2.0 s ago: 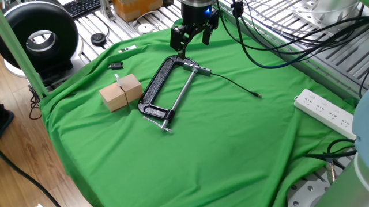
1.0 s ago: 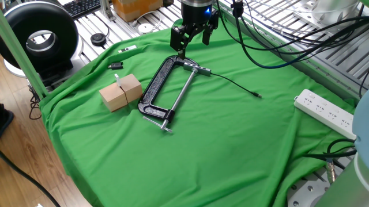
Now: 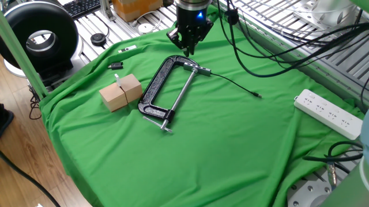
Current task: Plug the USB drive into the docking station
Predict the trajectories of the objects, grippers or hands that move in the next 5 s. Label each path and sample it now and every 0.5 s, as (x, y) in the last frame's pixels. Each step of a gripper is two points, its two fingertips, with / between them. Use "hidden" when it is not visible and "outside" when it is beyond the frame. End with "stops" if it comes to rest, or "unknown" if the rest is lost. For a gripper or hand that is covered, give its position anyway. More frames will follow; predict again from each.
gripper: (187, 54)/(188, 54) (183, 59)/(183, 59) (183, 62)/(183, 62) (184, 65)/(184, 65) (166, 69)/(167, 68) (151, 73)/(152, 73) (146, 76)/(150, 73) (130, 72)/(135, 68) (122, 77)/(131, 70) (111, 78)/(121, 72) (113, 77)/(123, 71)

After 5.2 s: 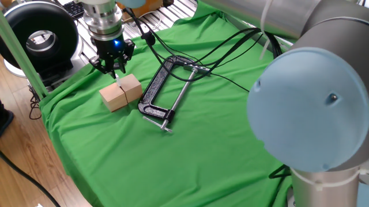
gripper: (114, 77)/(123, 72) (114, 79)/(124, 74) (114, 80)/(123, 75) (113, 81)/(122, 77) (115, 82)/(125, 77) (115, 83)/(124, 78) (115, 83)/(124, 79) (116, 85)/(125, 80) stops

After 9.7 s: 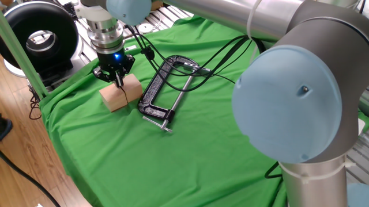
silver USB drive: (119, 81) (118, 79) (118, 76) (118, 74) (120, 72) (133, 64) (144, 58) (158, 51) (177, 48) (183, 47) (189, 48)
gripper: (120, 85)/(121, 84) (119, 84)/(120, 84) (117, 81)/(118, 81) (116, 79)/(117, 78) (114, 80)/(114, 80) (132, 68)/(132, 68) (144, 62)/(144, 61) (155, 55)/(156, 54) (176, 49)/(176, 49) (182, 48)/(183, 48) (189, 49)/(189, 48)

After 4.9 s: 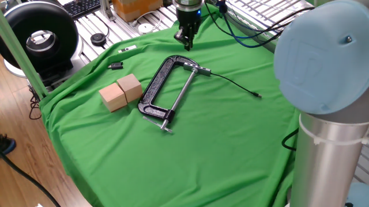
silver USB drive: (189, 47) (190, 50) (188, 56) (189, 59) stops
gripper: (188, 48)/(188, 48) (190, 51)/(190, 50) (187, 57)/(187, 57) (187, 62)/(187, 61) stops

